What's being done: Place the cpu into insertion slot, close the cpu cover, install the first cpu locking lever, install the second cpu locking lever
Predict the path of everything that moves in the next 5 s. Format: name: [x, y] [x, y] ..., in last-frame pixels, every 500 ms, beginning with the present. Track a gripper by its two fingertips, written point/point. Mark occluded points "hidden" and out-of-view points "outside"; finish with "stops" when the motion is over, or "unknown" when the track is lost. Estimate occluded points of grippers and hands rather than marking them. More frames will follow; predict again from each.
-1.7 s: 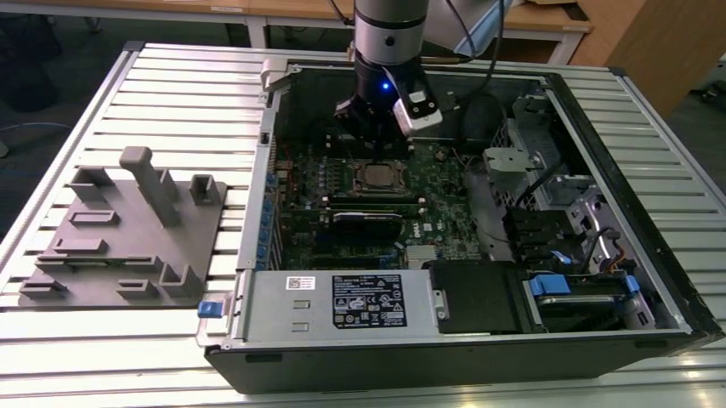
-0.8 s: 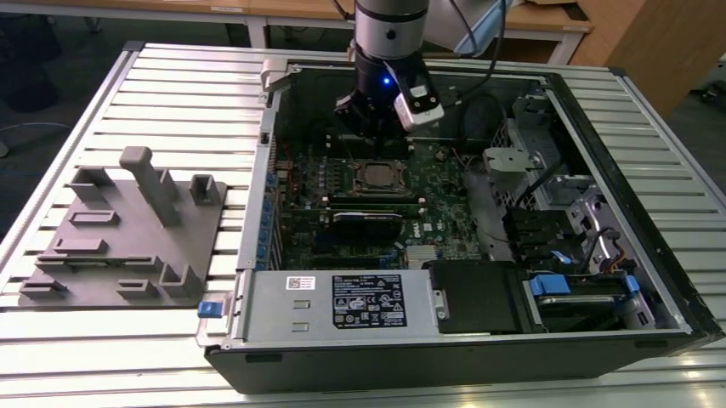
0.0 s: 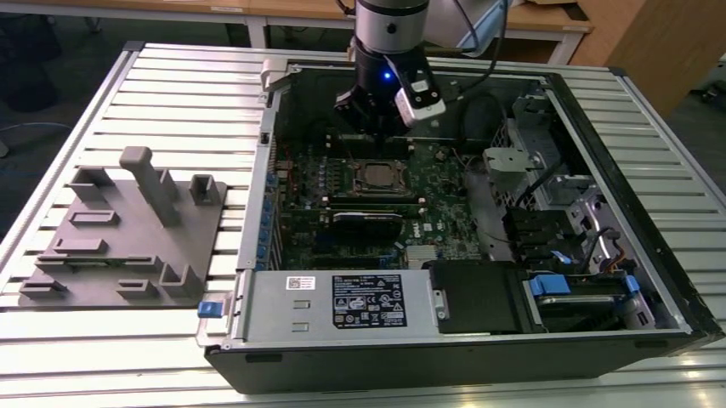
gripper: [378, 154]/[378, 154] [378, 152]/[378, 152] [378, 152]/[378, 152] [373, 152]/[373, 152] [372, 152]/[372, 152] [372, 152]/[372, 152] [372, 151]/[372, 151] [372, 150]/[372, 150] [372, 150]/[372, 150] [368, 150]/[368, 150] [363, 150]/[363, 150]

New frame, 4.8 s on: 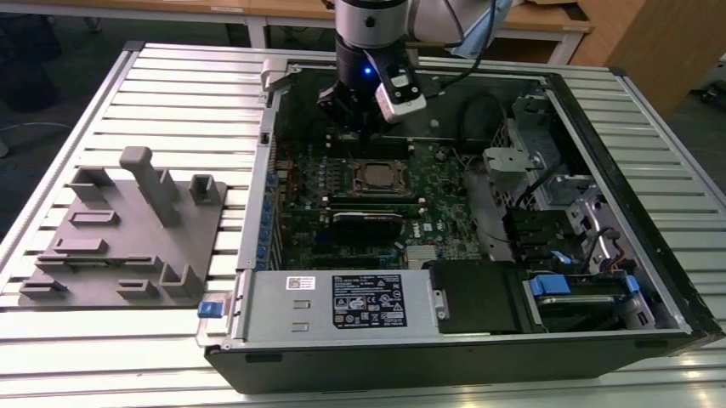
gripper: [364, 150]/[364, 150] [363, 150]/[363, 150] [362, 150]/[362, 150] [360, 151]/[359, 151] [359, 151]/[359, 151] [358, 151]/[358, 151] [352, 151]/[351, 151] stops

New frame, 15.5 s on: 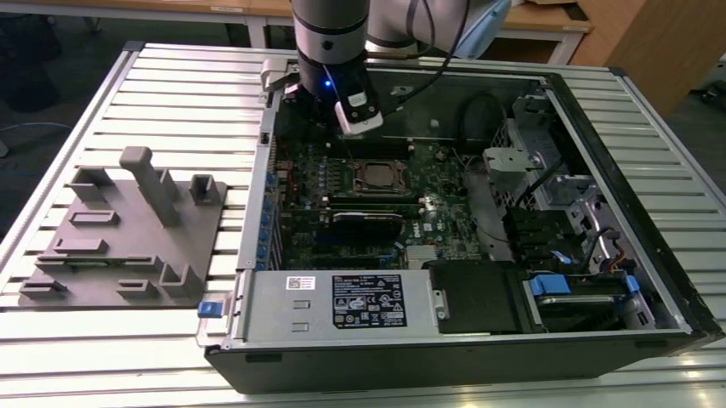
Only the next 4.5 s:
metal cpu locking lever: [345, 146] [345, 146] [345, 146] [348, 145] [357, 143] [366, 146] [373, 150] stops
gripper: [331, 137]/[331, 137] [331, 137]/[331, 137] [331, 136]/[331, 136] [333, 136]/[333, 136] [343, 137]/[342, 137] [353, 137]/[352, 137] [359, 137]/[359, 137] stops

